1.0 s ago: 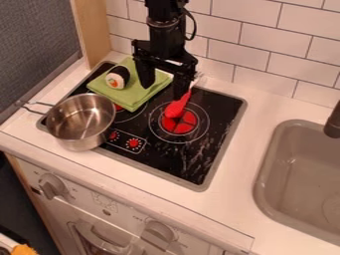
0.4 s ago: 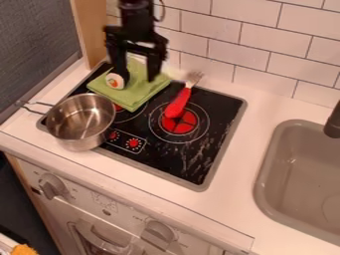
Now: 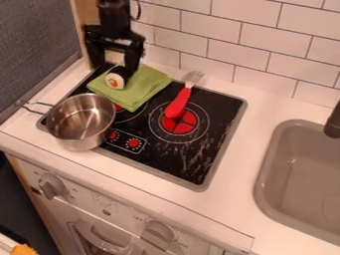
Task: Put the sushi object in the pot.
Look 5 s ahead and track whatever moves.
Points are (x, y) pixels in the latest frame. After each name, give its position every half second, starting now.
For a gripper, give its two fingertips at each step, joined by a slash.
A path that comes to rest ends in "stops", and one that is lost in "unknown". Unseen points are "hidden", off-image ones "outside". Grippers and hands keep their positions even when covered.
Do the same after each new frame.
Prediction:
sushi roll toy: (118, 77) (117, 71) (117, 59) (128, 73) (130, 76) (129, 75) (125, 82) (115, 100) (89, 108) (75, 109) (56, 106)
green folded cloth: (130, 84) (133, 88) (137, 93) (137, 93) (137, 93) (137, 93) (138, 94) (138, 97) stops
steel pot with wire handle: (79, 121) (79, 121) (79, 121) (79, 121) (79, 121) (79, 121) (78, 121) (76, 121) (53, 123) (49, 122) (49, 122)
black robot gripper: (98, 68)/(130, 75) (103, 76)/(131, 82) (106, 67)/(132, 73) (107, 70)/(125, 73) (105, 76)/(135, 81) (110, 80)/(139, 86) (114, 92)/(133, 95) (104, 112)/(124, 115) (80, 120)/(99, 122) (66, 121)/(86, 120) (47, 117)/(67, 118)

